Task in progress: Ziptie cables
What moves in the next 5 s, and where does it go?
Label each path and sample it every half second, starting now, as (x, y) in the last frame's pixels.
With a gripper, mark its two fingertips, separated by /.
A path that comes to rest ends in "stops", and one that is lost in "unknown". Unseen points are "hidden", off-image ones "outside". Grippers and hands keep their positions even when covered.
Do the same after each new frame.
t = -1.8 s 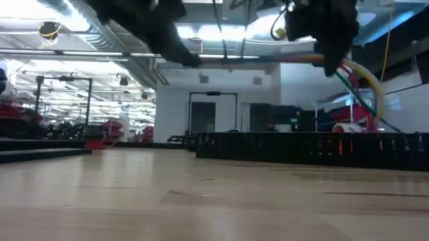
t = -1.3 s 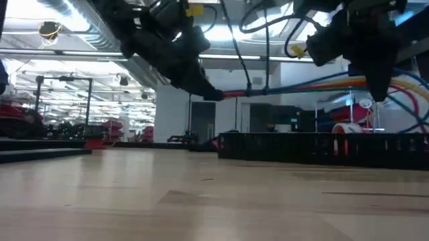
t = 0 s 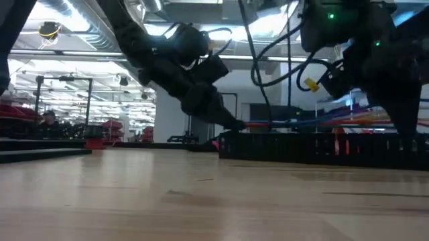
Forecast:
zip-tied multicolored cable bundle: (332, 122) (334, 125) (334, 127) (332, 129) (332, 128) (332, 127) (332, 120) (332, 116) (329, 127) (328, 131) (328, 131)
black slotted cable duct: (328, 149) (328, 149) (326, 149) (324, 149) (324, 147) (324, 145) (324, 137) (324, 133) (322, 143) (322, 148) (322, 149)
left gripper: (244, 128)/(245, 124) (237, 126)/(239, 122) stops
right gripper: (407, 141)/(412, 137) (401, 144)/(406, 141) (393, 148)/(399, 144) (384, 150)/(390, 146) (389, 151)/(395, 147) (391, 149)/(397, 145) (391, 139)/(397, 135) (393, 132)/(399, 128) (391, 128)/(398, 120) (392, 120)/(391, 110) (374, 104)/(372, 95)

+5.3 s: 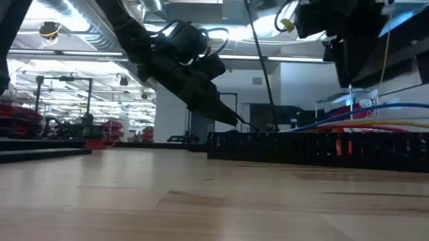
zip-tied multicolored cable bundle: (328, 131) (325, 138) (321, 143) (317, 145) (314, 148) (310, 149) (307, 149) (304, 149) (295, 148) (284, 147) (284, 149)
black slotted cable duct: (322, 149) (321, 149) (320, 149) (317, 149) (314, 149) (310, 149) (307, 149) (304, 149) (293, 147) (280, 146) (280, 147)
left gripper: (235, 126)/(237, 122) (236, 126)/(238, 122) (236, 125)/(238, 121) (233, 123)/(235, 119) (231, 121)/(233, 117) (228, 119)/(230, 116) (217, 123)/(220, 120) (198, 134)/(203, 132) (183, 142)/(190, 139) (175, 144)/(183, 141) (174, 139)/(180, 136)
right gripper: (345, 88)/(353, 82) (342, 119)/(349, 114) (339, 144)/(345, 141) (334, 148)/(340, 145) (328, 152)/(334, 148) (318, 147)/(323, 144) (301, 134)/(305, 132) (286, 130)/(291, 128) (276, 129)/(281, 126) (274, 129)/(278, 127) (274, 124)/(279, 122)

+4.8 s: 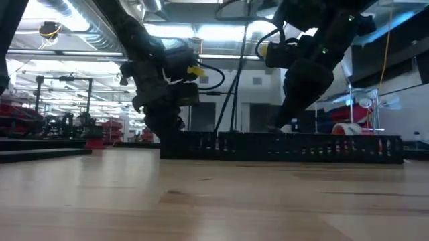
long black duct cover: (42, 155) (42, 155) (42, 155) (42, 155) (42, 155) (51, 158) (55, 159) (55, 159) (55, 159) (37, 163) (144, 181)
left gripper: (171, 146)/(179, 143) (171, 128)/(175, 125) (135, 112)/(143, 109) (62, 115)/(88, 118) (16, 140)/(62, 137) (45, 147)/(86, 145) (65, 142)/(101, 141) (74, 131)/(108, 131) (0, 142)/(47, 141) (11, 169)/(68, 167) (137, 149)/(158, 151)
right gripper: (274, 129)/(279, 127) (272, 115)/(278, 116) (262, 101)/(270, 110) (264, 101)/(269, 108) (262, 100)/(269, 109) (248, 59)/(257, 72) (246, 38)/(256, 54) (255, 34)/(263, 53) (255, 34)/(263, 53) (266, 31)/(271, 52) (269, 35)/(274, 53)

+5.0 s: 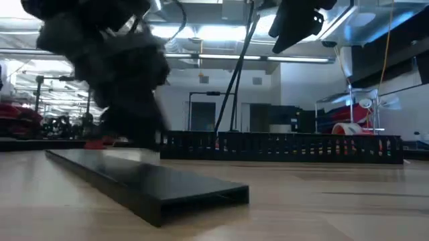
long black duct cover: (144, 181) (153, 182) (196, 183) (239, 182) (265, 181) (259, 183) (253, 185) (251, 185) (251, 185) (250, 184) (246, 180)
left gripper: (137, 149)/(158, 151) (120, 120)/(130, 117) (85, 155)/(112, 153) (87, 134)/(108, 133) (88, 138)/(101, 137) (77, 155)/(84, 154) (65, 142)/(72, 141) (59, 141)/(68, 138) (54, 154)/(65, 149) (52, 163)/(64, 156) (53, 165)/(66, 157)
right gripper: (269, 35)/(274, 53) (266, 21)/(271, 44) (250, 11)/(264, 34) (214, 12)/(229, 13) (163, 34)/(185, 41) (134, 98)/(165, 113) (100, 77)/(132, 103) (79, 74)/(109, 103) (82, 125)/(110, 136) (81, 157)/(108, 156) (73, 163)/(104, 157)

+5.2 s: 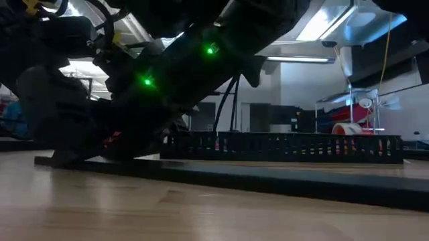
zip-tied multicolored cable bundle: (284, 149) (284, 149) (284, 149) (284, 149) (270, 149) (242, 148) (190, 148) (188, 148) (189, 148) (191, 149) (193, 149)
black slotted cable duct: (280, 147) (280, 147) (280, 147) (280, 147) (266, 147) (237, 146) (182, 145) (180, 145) (182, 146) (186, 146) (189, 147)
long black duct cover: (245, 179) (264, 98) (241, 32) (258, 19) (267, 20) (277, 24) (300, 38) (332, 72) (352, 104) (349, 100) (340, 86)
left gripper: (54, 166)/(67, 158) (101, 97)/(112, 92) (109, 63)/(115, 59) (131, 90)/(135, 86) (138, 119)/(144, 116) (125, 142)/(132, 140) (57, 134)/(71, 135) (76, 79)/(100, 85) (123, 41)/(160, 45) (138, 47)/(178, 50) (164, 77)/(189, 78)
right gripper: (70, 165)/(102, 157) (87, 107)/(118, 101) (152, 59)/(165, 50) (218, 50)/(224, 39) (227, 48)/(232, 38) (232, 53)/(237, 43) (233, 78)/(237, 68) (252, 108)/(256, 99) (270, 134)/(268, 125) (269, 130)/(266, 119) (266, 114)/(265, 104)

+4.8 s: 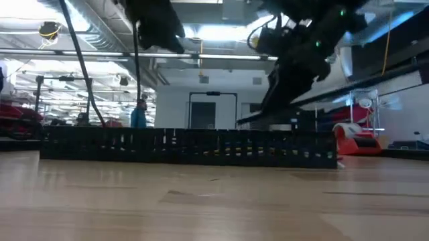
zip-tied multicolored cable bundle: (193, 149) (193, 149) (193, 149) (181, 149) (154, 150) (154, 150) (154, 150) (155, 150) (156, 150) (158, 151) (170, 144)
black slotted cable duct: (189, 147) (189, 147) (189, 147) (176, 146) (145, 146) (145, 146) (145, 146) (147, 146) (148, 146) (149, 147) (166, 141)
long black duct cover: (339, 92) (343, 77) (342, 76) (342, 76) (342, 76) (344, 75) (356, 74) (358, 77) (356, 80) (355, 84) (358, 99)
left gripper: (145, 50)/(182, 54) (194, 118)/(199, 116) (182, 139)/(191, 137) (147, 146)/(156, 144) (136, 139)/(144, 137) (194, 108)/(198, 106) (248, 105)/(251, 101) (259, 116)/(263, 112) (258, 131)/(263, 127) (258, 146)/(264, 142) (274, 143)/(281, 138)
right gripper: (261, 120)/(261, 109) (273, 104)/(271, 97) (267, 101)/(267, 93) (269, 102)/(269, 94) (267, 101)/(267, 93) (273, 98)/(273, 90) (298, 93)/(298, 83) (302, 95)/(301, 84) (300, 98)/(300, 87) (299, 102)/(298, 90) (306, 116)/(302, 106)

